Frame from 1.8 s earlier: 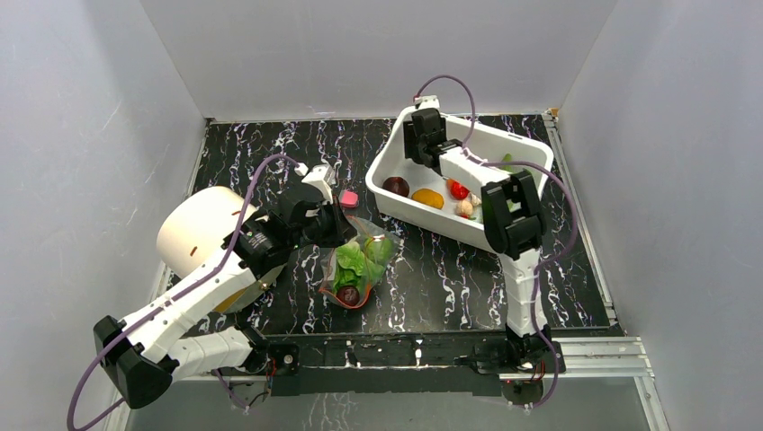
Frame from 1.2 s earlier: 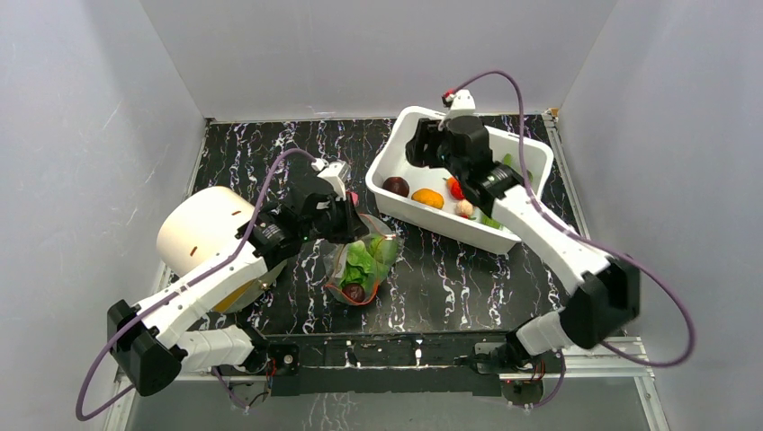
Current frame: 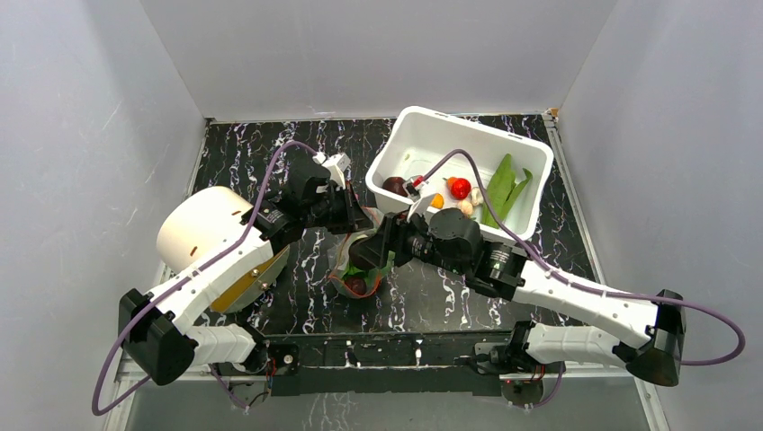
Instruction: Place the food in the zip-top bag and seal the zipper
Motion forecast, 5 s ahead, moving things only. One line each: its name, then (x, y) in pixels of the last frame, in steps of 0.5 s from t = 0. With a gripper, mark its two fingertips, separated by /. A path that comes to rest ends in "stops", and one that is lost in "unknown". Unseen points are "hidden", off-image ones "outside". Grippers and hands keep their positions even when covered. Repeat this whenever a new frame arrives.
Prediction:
dark avocado: (364, 252) (363, 259) (361, 267) (360, 275) (358, 276) (356, 278) stops
robot's right gripper: (355, 248)/(370, 241) (352, 250)/(368, 245) (351, 248)/(371, 242) (369, 206)/(393, 199) (434, 175)/(459, 175) (454, 177)/(477, 179) (450, 185)/(474, 188) (451, 186)/(467, 187) (456, 173)/(468, 174) stops

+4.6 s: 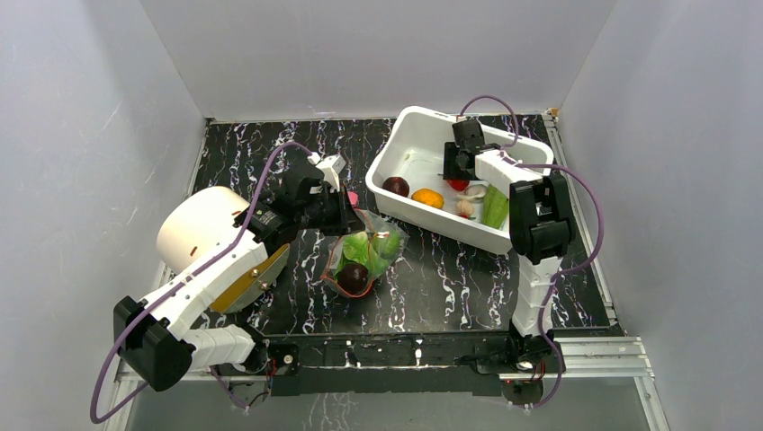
red-orange pear: (458, 180) (453, 174) (433, 177) (399, 217) (378, 242) hidden hidden hidden hidden (359, 267) (358, 261)
robot's right gripper: (451, 176)/(467, 177) (451, 165)/(468, 166) (425, 168)/(443, 167) (388, 235)/(404, 226) (369, 256)/(384, 246) (373, 257)/(392, 248) (355, 258)/(375, 249) (345, 259)/(369, 249) (340, 250)/(368, 237) (381, 236)/(393, 230) (366, 269)/(368, 268)

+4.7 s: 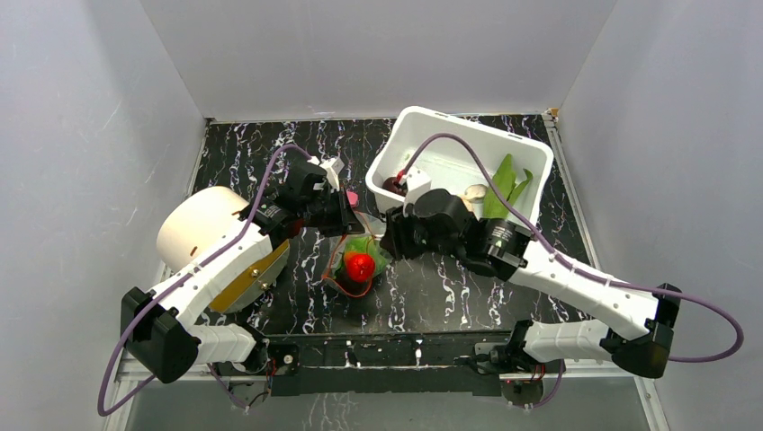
dark avocado: (352, 279) (351, 278) (351, 279) (351, 283) (349, 287) (345, 290) (351, 291) (356, 291) (352, 275) (355, 247) (380, 254)
red-orange pear: (360, 267) (356, 257) (354, 252) (355, 254) (361, 257) (370, 259) (385, 260) (398, 259) (390, 256) (380, 257) (397, 262)
green lettuce head: (362, 254) (362, 257) (363, 259) (369, 261) (370, 265) (369, 268) (368, 264) (367, 260) (360, 254) (346, 247) (353, 257)
dark purple plum: hidden hidden hidden hidden hidden hidden hidden hidden hidden (323, 264) (341, 278)
round green fruit: hidden hidden hidden (387, 249) (392, 246) hidden hidden (400, 244) (401, 240) hidden hidden
robot's left gripper: (363, 229)/(363, 229) (364, 230)/(364, 230) (366, 231)/(366, 231) (365, 229)/(365, 229) (368, 233)/(368, 233) (370, 235)/(370, 235) (345, 230)/(354, 236) (323, 252)/(336, 263) (333, 258)/(344, 264) (331, 222)/(331, 222) (330, 238)/(330, 238)
robot's right gripper: (382, 243)/(390, 239) (363, 266)/(365, 264) (365, 245)/(372, 242) (380, 241)/(390, 225) (382, 268)/(389, 241) (377, 260)/(378, 252) (388, 255)/(388, 255) (395, 248)/(395, 248) (397, 243)/(397, 243) (402, 237)/(402, 237) (404, 253)/(404, 253)

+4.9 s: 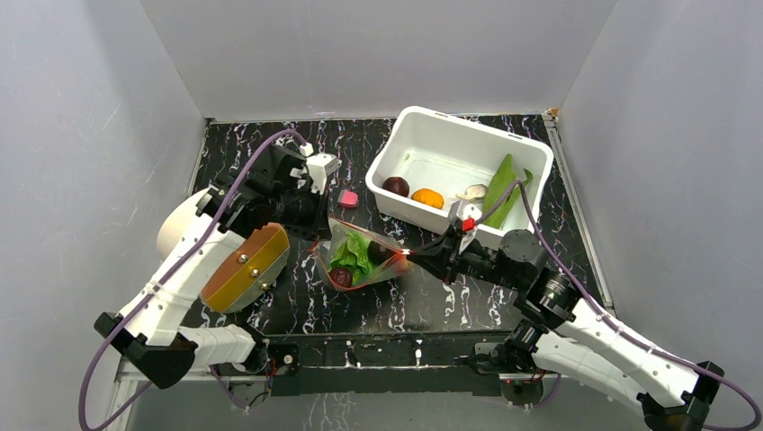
clear zip-top bag with orange zipper: (358, 255) (359, 275) (361, 295) (358, 289) (357, 286) (356, 286) (367, 285) (374, 285) (374, 286) (384, 285) (384, 285)
dark avocado: (380, 252) (379, 263) (377, 274) (378, 272) (377, 270) (376, 269) (385, 276) (392, 281) (392, 281) (400, 278) (400, 279)
red-orange pear: (397, 262) (398, 267) (399, 271) (404, 277) (403, 275) (402, 275) (408, 289) (412, 299) (410, 300) (423, 294) (425, 291)
green lettuce head: (353, 255) (357, 276) (361, 297) (360, 295) (360, 293) (359, 292) (365, 292) (370, 292) (370, 292) (378, 293) (378, 294)
dark purple plum: (341, 276) (338, 294) (335, 312) (339, 314) (339, 311) (338, 311) (337, 299) (337, 291) (336, 292) (347, 296) (347, 300)
robot's left gripper: (329, 235)/(329, 235) (323, 218)/(338, 232) (361, 212)/(370, 228) (375, 229)/(382, 245) (376, 237)/(379, 247) (374, 241)/(375, 242) (374, 246)/(375, 247) (371, 254)/(371, 255) (373, 253)/(373, 254) (373, 250)/(373, 251) (365, 257)/(365, 258)
robot's right gripper: (406, 255)/(406, 255) (397, 263)/(397, 263) (385, 260)/(385, 260) (376, 254)/(376, 254) (376, 248)/(376, 248) (373, 247)/(373, 247) (382, 250)/(382, 250) (388, 258)/(390, 251) (374, 263)/(377, 256) (386, 256)/(386, 256) (395, 257)/(395, 257)

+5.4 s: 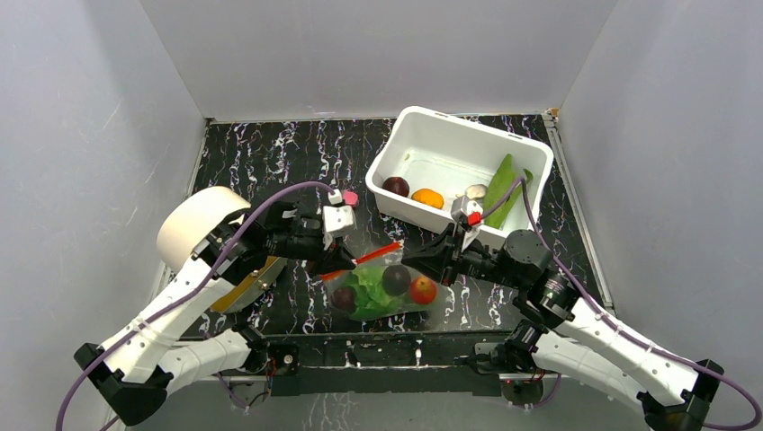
clear zip-top bag with orange zipper: (380, 283) (373, 286) (374, 285) (380, 284) (388, 276) (399, 271) (399, 264) (395, 268) (395, 291) (382, 283) (370, 273)
dark avocado: (396, 280) (389, 281) (389, 279) (396, 278) (406, 269) (419, 265) (423, 258) (417, 263) (414, 291) (400, 280) (387, 261)
red-orange pear: (422, 289) (413, 292) (414, 288) (420, 287) (431, 279) (444, 274) (447, 267) (442, 275) (439, 306) (422, 293) (408, 270)
green lettuce head: (372, 293) (365, 294) (365, 291) (369, 289) (380, 284) (392, 280) (395, 273) (388, 275) (385, 306) (375, 299) (364, 286)
dark purple plum: (343, 299) (338, 299) (338, 294) (345, 292) (357, 285) (372, 279) (375, 272) (369, 275) (364, 294) (360, 290) hidden
round green fruit: (420, 298) (408, 296) (408, 295) (412, 295) (420, 287) (430, 286) (432, 278) (426, 284) (421, 322) (411, 310) (405, 293)
robot's left gripper: (355, 262)/(355, 263) (362, 262)/(362, 263) (365, 259)/(365, 260) (362, 257)/(362, 258) (349, 257)/(349, 258) (341, 258)/(342, 260) (335, 251)/(336, 252) (329, 251)/(330, 253) (328, 259)/(328, 261) (317, 251)/(318, 252) (313, 237)/(323, 249)
robot's right gripper: (401, 259)/(402, 258) (379, 272)/(383, 255) (376, 255)/(376, 255) (389, 248)/(389, 248) (411, 237)/(411, 237) (424, 228)/(424, 228) (430, 224)/(430, 224) (435, 238)/(435, 238) (430, 245)/(430, 245) (408, 232)/(416, 226) (401, 212)/(429, 193)

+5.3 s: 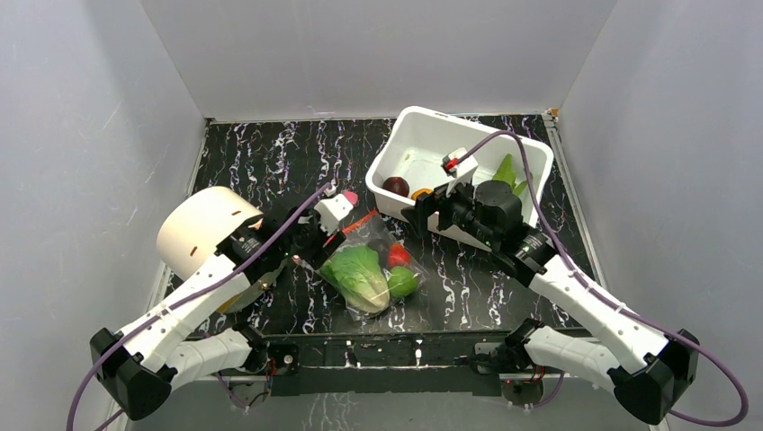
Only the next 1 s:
robot's left gripper: (313, 230)/(329, 249) (313, 190)/(347, 207) (288, 165)/(327, 172)
robot's right gripper: (403, 209)/(432, 190) (433, 183)/(468, 181) (451, 169)/(485, 173)

